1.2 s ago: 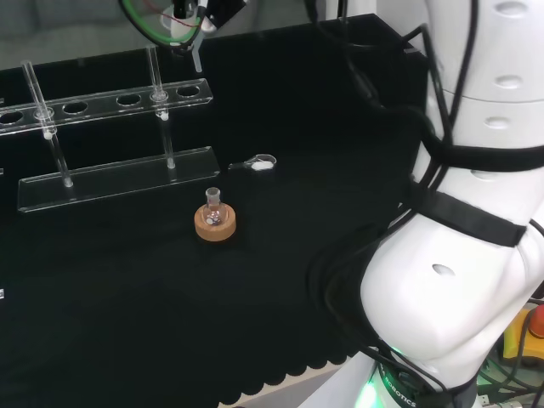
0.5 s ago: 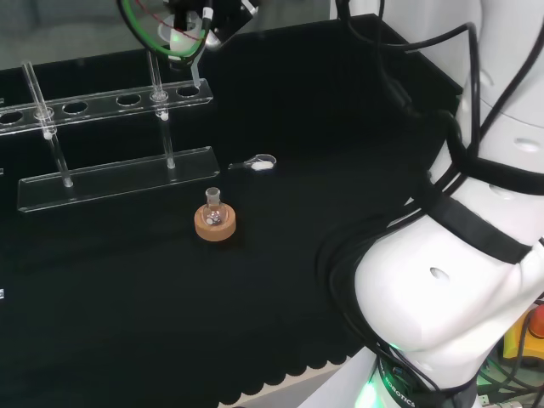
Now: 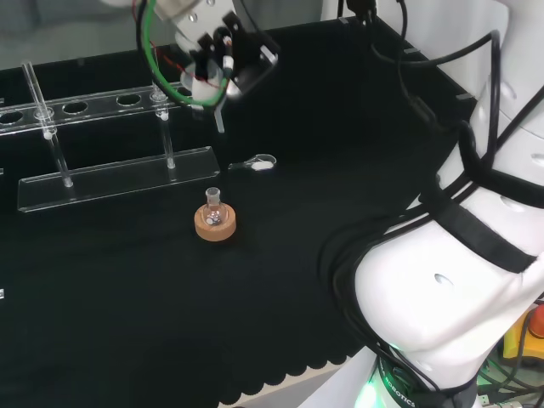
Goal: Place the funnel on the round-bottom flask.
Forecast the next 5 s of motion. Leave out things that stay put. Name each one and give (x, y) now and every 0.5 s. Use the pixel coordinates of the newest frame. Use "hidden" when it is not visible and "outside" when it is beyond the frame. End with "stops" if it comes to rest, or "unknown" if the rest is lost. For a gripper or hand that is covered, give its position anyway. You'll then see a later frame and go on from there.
translucent plastic funnel: (206, 91) (208, 119) (205, 138) (205, 150) (205, 154) (203, 157) (203, 160) (203, 163) (205, 167) (208, 172) (208, 174)
robot's hand: (204, 88) (208, 115) (202, 135) (203, 150) (202, 152) (200, 154) (202, 158) (200, 162) (204, 167) stops

